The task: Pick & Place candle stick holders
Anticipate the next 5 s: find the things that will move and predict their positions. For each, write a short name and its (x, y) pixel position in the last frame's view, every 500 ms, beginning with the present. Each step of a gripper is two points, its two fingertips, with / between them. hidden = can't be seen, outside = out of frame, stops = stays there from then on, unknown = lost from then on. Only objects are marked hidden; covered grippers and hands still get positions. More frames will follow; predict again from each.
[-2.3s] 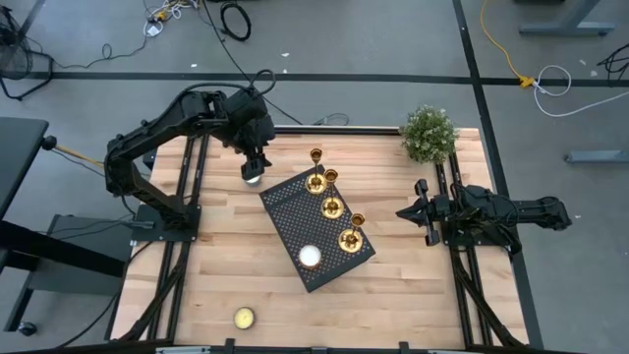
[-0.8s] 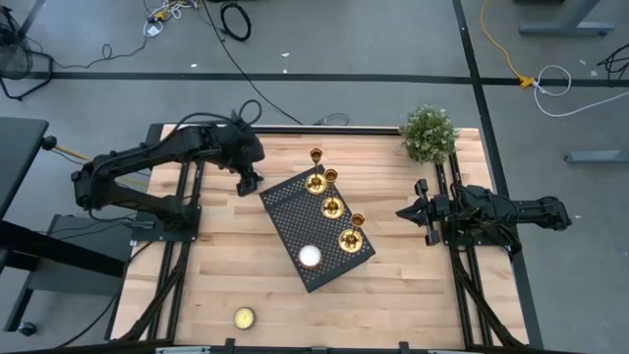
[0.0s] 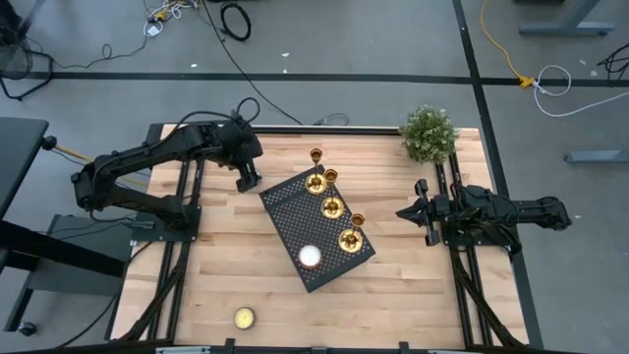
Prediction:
robot's left gripper: (255, 154)/(261, 177) (254, 151)/(260, 174) (252, 149)/(259, 173) (251, 147)/(259, 170) (251, 148)/(259, 170) (249, 153)/(258, 173) (245, 165)/(255, 184) (248, 167)/(258, 185) (249, 170)/(259, 188) stops

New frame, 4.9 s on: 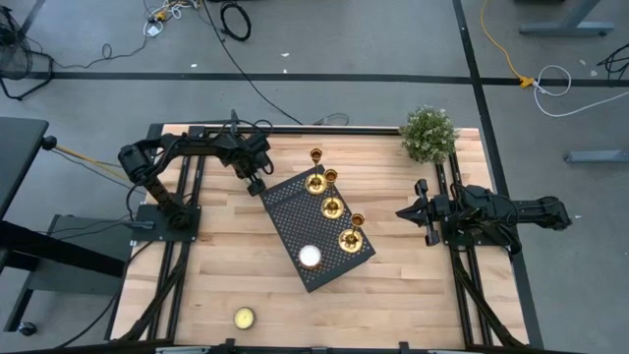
white candle in clear glass: hidden hidden hidden hidden hidden hidden (255, 154) (267, 161) (268, 176) (268, 191) (266, 207)
robot's left gripper: (251, 172)/(260, 189) (252, 174)/(259, 187) (252, 174)/(259, 187) (249, 175)/(256, 188) (245, 171)/(253, 184) (246, 161)/(254, 174) (250, 154)/(258, 168) (267, 158)/(271, 175) (271, 172)/(272, 190) (272, 181)/(270, 201) (274, 196)/(267, 217)

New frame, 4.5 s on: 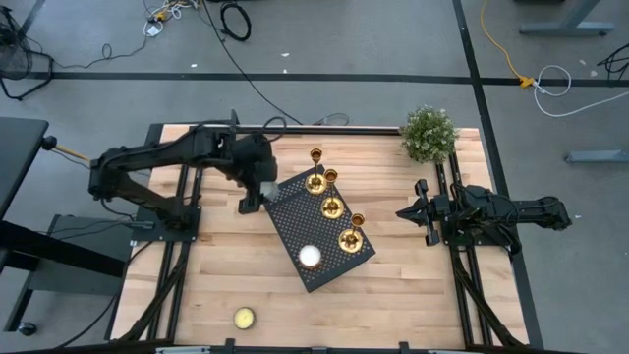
white candle in clear glass: (268, 191) (266, 207) (266, 220) (270, 232) (277, 232) (282, 230) (286, 228) (291, 227) (296, 230) (297, 230) (302, 232)
robot's left gripper: (272, 181)/(270, 201) (274, 196)/(267, 217) (275, 218)/(263, 239) (281, 226)/(267, 246) (287, 228)/(271, 246) (292, 225)/(277, 244) (295, 218)/(280, 236) (301, 222)/(284, 236) (305, 226)/(288, 239) (307, 225)/(289, 239) (311, 224)/(293, 239)

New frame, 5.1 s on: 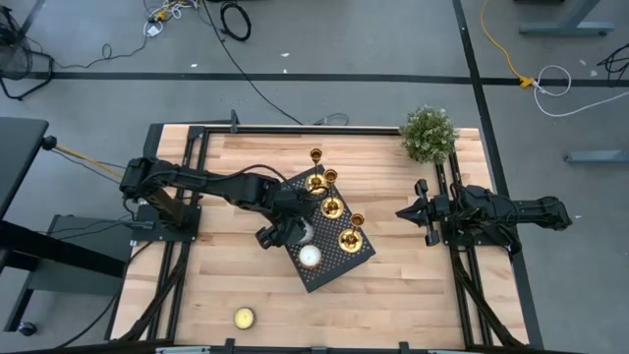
robot's left gripper: (311, 224)/(292, 239) (310, 223)/(291, 239) (314, 227)/(294, 243) (314, 229)/(294, 246) (312, 228)/(294, 244) (310, 225)/(294, 240) (307, 223)/(292, 239) (308, 221)/(291, 238) (308, 213)/(290, 234) (299, 210)/(281, 233) (288, 214)/(270, 237)

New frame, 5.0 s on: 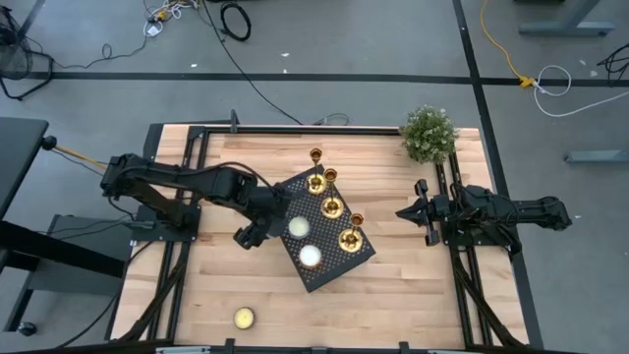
robot's left gripper: (288, 214)/(270, 237) (281, 227)/(261, 250) (276, 244)/(253, 265) (266, 260)/(243, 282) (258, 277)/(234, 297) (249, 298)/(222, 314) (246, 305)/(219, 319) (246, 312)/(218, 325) (248, 319)/(221, 333) (248, 322)/(220, 339) (254, 324)/(227, 340)

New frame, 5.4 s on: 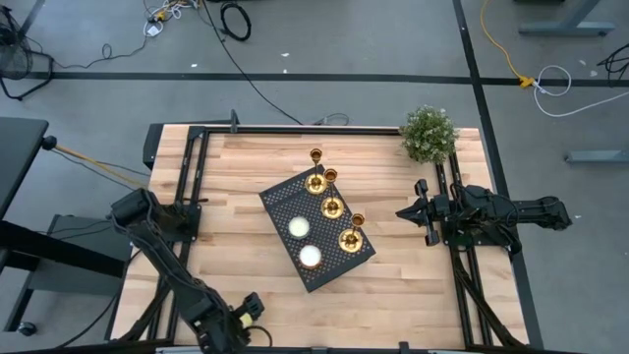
yellow candle in glass: (245, 318) (245, 318) hidden hidden hidden hidden hidden hidden hidden hidden (257, 230)
robot's left gripper: (256, 321)/(231, 339) (258, 311)/(236, 331) (254, 306)/(234, 328) (256, 310)/(237, 331) (255, 312)/(238, 330) (253, 314)/(236, 330) (253, 313)/(236, 330) (252, 307)/(235, 325) (257, 290)/(243, 310) (260, 252)/(250, 273) (265, 223)/(261, 245)

